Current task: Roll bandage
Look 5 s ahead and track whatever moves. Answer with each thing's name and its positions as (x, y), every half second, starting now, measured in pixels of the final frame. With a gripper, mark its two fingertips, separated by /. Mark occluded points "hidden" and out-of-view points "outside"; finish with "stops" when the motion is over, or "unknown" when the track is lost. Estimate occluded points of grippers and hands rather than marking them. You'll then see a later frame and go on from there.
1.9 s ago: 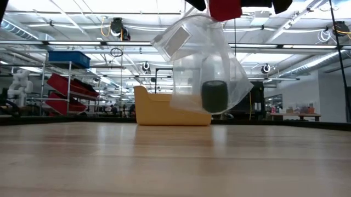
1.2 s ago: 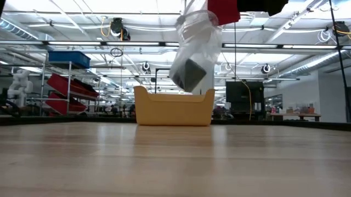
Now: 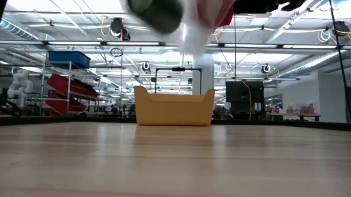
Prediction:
clear plastic zipper bag: (184, 11) (192, 7) (188, 16) (184, 26) (181, 22) (179, 15) (181, 10) (183, 5) (207, 12) (176, 31) (169, 51)
dark green bandage roll: (156, 10) (173, 12) (175, 32) (177, 52) (177, 47) (177, 37) (180, 28) (182, 18) (209, 31) (172, 65) (174, 96)
red bandage roll: (215, 10) hidden hidden (211, 1) hidden hidden hidden hidden hidden hidden (177, 0)
robot's right gripper: (213, 10)/(213, 10) outside outside outside outside outside outside outside outside outside outside

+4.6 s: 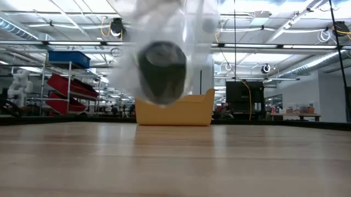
clear plastic zipper bag: (167, 36) (169, 55) (168, 64) (168, 65) (164, 65) (171, 63) (197, 50) (214, 39) (217, 40) (227, 50) (229, 50)
dark green bandage roll: (162, 73) (177, 102) (177, 113) (176, 113) (168, 114) (177, 111) (210, 97) (225, 85) (228, 87) (238, 100) (238, 100)
red bandage roll: hidden (177, 0) (180, 13) (180, 13) (178, 15) (183, 11) (192, 3) hidden hidden (230, 0) hidden

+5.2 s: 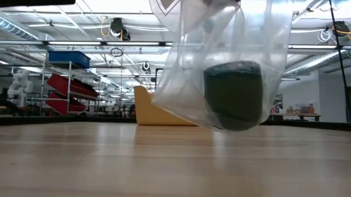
clear plastic zipper bag: (225, 47) (230, 48) (235, 49) (239, 48) (235, 48) (229, 49) (225, 49) (227, 48) (223, 50) (217, 53) (209, 58)
dark green bandage roll: (234, 96) (239, 98) (244, 99) (249, 98) (246, 98) (240, 99) (236, 98) (239, 98) (234, 99) (225, 101) (215, 107)
red bandage roll: hidden hidden (229, 0) hidden hidden (224, 0) (223, 0) (224, 0) (221, 0) (215, 0) (212, 4)
robot's left gripper: outside outside outside outside (133, 18)/outside (146, 1)/outside (149, 2)/outside outside outside outside outside

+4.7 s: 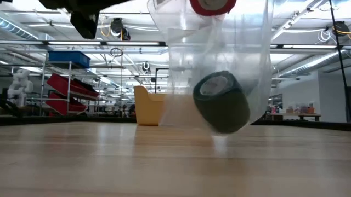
clear plastic zipper bag: (214, 55) (206, 60) (200, 65) (198, 66) (197, 67) (197, 68) (197, 68) (198, 68) (199, 68) (198, 68) (195, 68)
dark green bandage roll: (222, 102) (210, 111) (201, 117) (198, 119) (192, 119) (189, 119) (189, 119) (190, 119) (191, 119) (189, 118) (184, 118)
red bandage roll: (213, 0) (211, 6) (209, 13) (209, 17) (210, 21) (211, 24) (211, 25) (213, 24) (214, 24) (214, 25) (213, 28)
robot's left gripper: outside outside (148, 2)/(148, 2) (147, 5)/(147, 5) (147, 6)/(147, 6) (147, 6)/(147, 6) (141, 4)/outside outside outside stops
robot's right gripper: outside outside outside outside outside/(143, 0) outside outside outside outside outside (167, 2)/(166, 3)

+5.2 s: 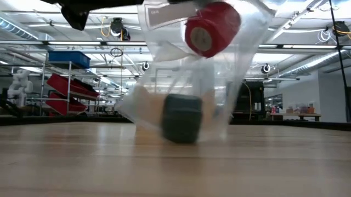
clear plastic zipper bag: (194, 68) (198, 55) (202, 41) (205, 34) (203, 55) (203, 62) (203, 63) (203, 63) (198, 50) (190, 28) (182, 6)
dark green bandage roll: (182, 118) (192, 103) (203, 87) (203, 80) (172, 105) (172, 112) (170, 113) (171, 113) (172, 91) (174, 54) (175, 16)
red bandage roll: (212, 30) hidden hidden hidden (216, 23) (241, 82) (241, 92) (243, 93) (234, 73) (217, 41) (201, 8)
robot's right gripper: (174, 0)/(173, 1) outside outside outside outside outside outside outside outside outside outside

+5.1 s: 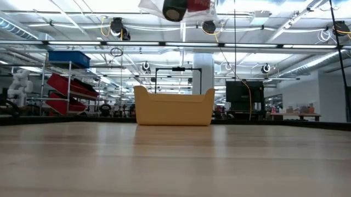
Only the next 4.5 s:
clear plastic zipper bag: (180, 1) (183, 19) (175, 48) (177, 74) (183, 89) (183, 94) (183, 91) (188, 91) stops
dark green bandage roll: (175, 9) (181, 37) (171, 71) (172, 95) (177, 108) hidden hidden hidden hidden hidden
red bandage roll: (197, 2) (197, 30) (186, 65) (187, 89) (191, 101) hidden hidden hidden hidden hidden
robot's left gripper: outside outside (157, 17)/(157, 17) (156, 44)/(156, 44) (154, 63)/(154, 63) (150, 63)/(154, 65) (145, 39)/(150, 39) (146, 19)/(148, 14) outside (126, 17)/(126, 17)
robot's right gripper: outside outside (194, 26)/(194, 26) (194, 53)/(194, 53) (198, 64)/(198, 64) (199, 65)/(201, 66) (206, 38)/(208, 40) (239, 40)/(235, 45) (251, 41)/(248, 43) (263, 61)/(263, 61)

